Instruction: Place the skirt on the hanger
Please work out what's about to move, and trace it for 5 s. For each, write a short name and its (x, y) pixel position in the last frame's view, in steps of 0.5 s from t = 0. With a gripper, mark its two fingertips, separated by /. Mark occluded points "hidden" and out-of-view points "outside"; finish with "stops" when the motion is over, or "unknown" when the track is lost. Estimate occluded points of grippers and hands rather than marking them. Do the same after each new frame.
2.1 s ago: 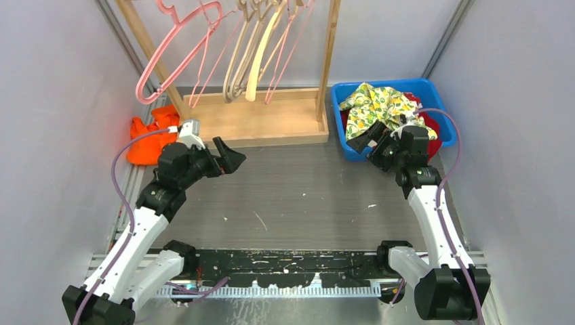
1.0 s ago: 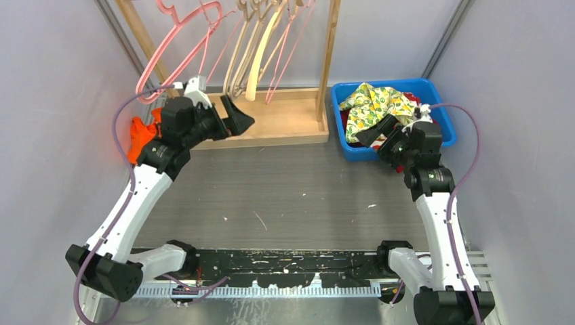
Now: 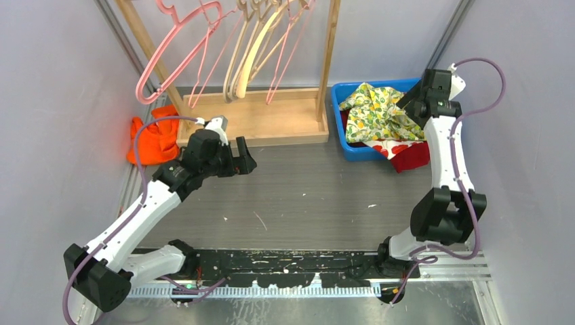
lemon print skirt: (384, 114) (384, 114) (383, 116) (375, 129) (333, 151) (295, 167) (287, 193) (287, 193) (287, 193) (276, 190) (272, 189)
robot's left gripper: (231, 166)/(255, 164) (233, 169)/(258, 168) (234, 170)/(258, 169) (234, 172)/(258, 170) (235, 172)/(258, 171) (227, 177)/(251, 175) (222, 189)/(247, 186) (220, 189)/(246, 184) (238, 179)/(247, 177) (227, 167)/(228, 167) (207, 167)/(209, 166)
robot's right gripper: (403, 107)/(419, 122) (396, 108)/(406, 118) (400, 99)/(401, 100) (385, 83)/(385, 83) (319, 108)/(319, 108) (287, 134)/(288, 134) (308, 216)/(318, 214) (308, 203)/(316, 202) (309, 210)/(318, 209) (309, 222)/(317, 220) (309, 212)/(322, 210)

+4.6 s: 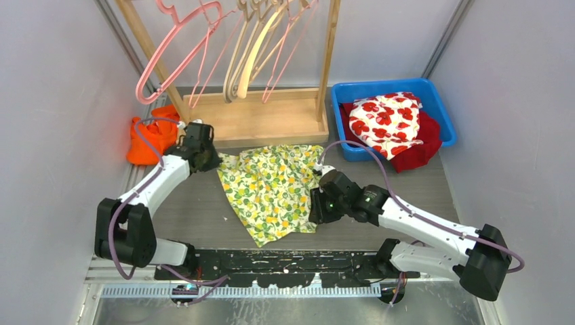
lemon print skirt: (272, 189) (272, 189) (270, 189) (268, 189) (271, 189) (273, 190) (274, 191) (275, 193) (275, 193) (282, 194) (285, 194)
robot's left gripper: (217, 165)/(218, 164) (211, 170)/(216, 168) (235, 198)/(243, 197) (238, 233)/(247, 233) (246, 233)/(247, 233) (245, 233)/(246, 233) (230, 236)/(231, 235) (224, 229)/(225, 229) (227, 229)/(228, 229) (230, 227)/(231, 227) (236, 223)/(237, 223)
robot's right gripper: (310, 219)/(318, 217) (309, 215)/(322, 214) (320, 196)/(331, 198) (308, 167)/(322, 171) (314, 167)/(315, 167) (337, 162)/(339, 163) (330, 148)/(344, 150) (320, 205)/(334, 206) (313, 217)/(327, 218) (326, 216)/(328, 217) (332, 212)/(347, 214)

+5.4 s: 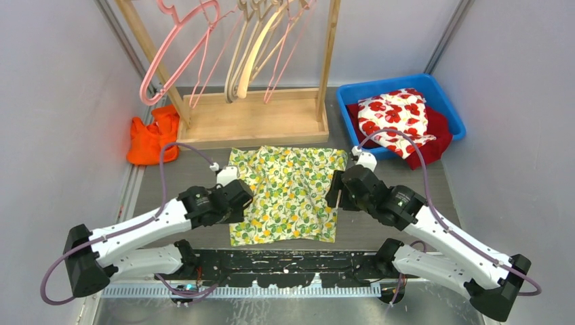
thin pink wire hanger: (289, 47) (289, 47) (289, 47) (289, 47) (289, 47) (289, 47) (289, 47) (289, 47) (289, 47) (286, 59) (279, 77)
robot's left gripper: (232, 214)/(241, 214) (215, 205)/(245, 205) (217, 201)/(247, 202) (224, 181)/(255, 183) (222, 139)/(252, 137) (232, 126)/(261, 125) (265, 95)/(292, 97) (271, 73)/(298, 78) (270, 64)/(281, 66) (279, 59)/(280, 59) (273, 60)/(275, 60)
robot's right gripper: (327, 197)/(347, 199) (320, 197)/(347, 198) (318, 197)/(345, 198) (317, 198)/(344, 198) (317, 196)/(344, 196) (313, 195)/(340, 195) (314, 194)/(339, 194) (317, 194)/(342, 194) stops

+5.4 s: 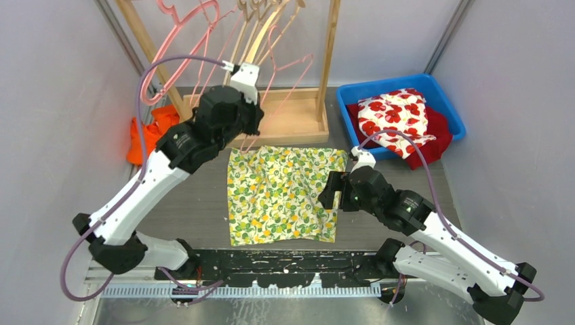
thin pink wire hanger: (274, 91) (252, 148) (231, 156) (220, 156) (224, 156) (233, 156) (250, 161) (260, 166) (261, 170) (261, 177) (259, 184)
robot's left gripper: (262, 112)/(263, 112) (238, 165)/(239, 166) (221, 173)/(222, 173) (212, 172)/(213, 172) (217, 175)/(218, 175) (222, 173)/(223, 173) (237, 176)/(239, 176) (246, 179)/(247, 179) (249, 179)/(250, 180) (238, 181)/(254, 187) (219, 182)/(232, 184)
robot's right gripper: (320, 197)/(344, 197) (313, 200)/(337, 198) (298, 197)/(322, 196) (286, 189)/(310, 189) (277, 180)/(300, 180) (263, 155)/(284, 157) (252, 146)/(271, 150) (249, 153)/(265, 155) (255, 150)/(256, 151) (260, 157)/(262, 157) (264, 170)/(265, 170)

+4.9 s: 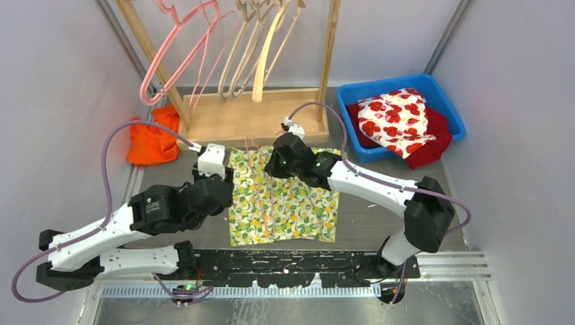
thin pink wire hanger: (261, 183) (248, 191) (236, 198) (231, 201) (232, 201) (241, 201) (248, 201) stops
robot's left gripper: (219, 181)/(233, 184) (212, 182)/(224, 184) (210, 186)/(222, 188) (213, 189)/(223, 190) (216, 190)/(226, 191) (224, 193)/(233, 195) (230, 203)/(233, 203) (228, 207)/(240, 205) (224, 216)/(233, 214) (226, 218)/(237, 216) (234, 215)/(234, 215)
robot's right gripper: (266, 169)/(268, 169) (243, 180)/(244, 180) (235, 190)/(236, 191) (238, 192)/(239, 192) (245, 192)/(246, 192) (254, 190)/(255, 191) stops

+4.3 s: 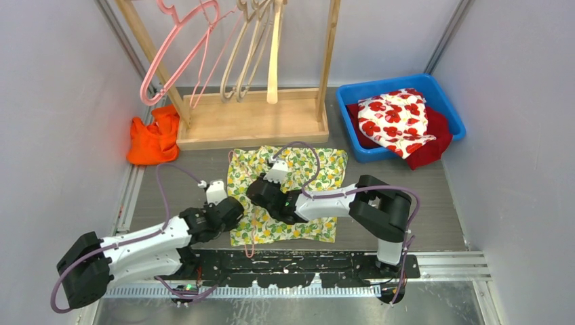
thin pink wire hanger: (250, 201) (250, 201) (253, 198) (266, 197) (281, 197) (287, 198) (293, 198) (297, 196) (294, 196) (288, 198) (286, 195)
robot's left gripper: (224, 220)/(234, 218) (233, 214)/(234, 214) (232, 225)/(233, 224) (228, 229)/(228, 229) (228, 228)/(229, 228) (228, 228)/(229, 228) (226, 227)/(228, 226) (222, 224)/(228, 223) (224, 217)/(230, 215) (223, 217)/(229, 216) (227, 209)/(233, 208)
robot's right gripper: (255, 189)/(256, 189) (256, 189)/(257, 189) (259, 186)/(260, 186) (270, 186)/(271, 186) (288, 187)/(289, 187) (292, 187)/(294, 187) (295, 187)/(296, 187) (301, 184)/(302, 184) (292, 182)/(294, 182) (288, 187)/(289, 187) (281, 184)/(283, 184)

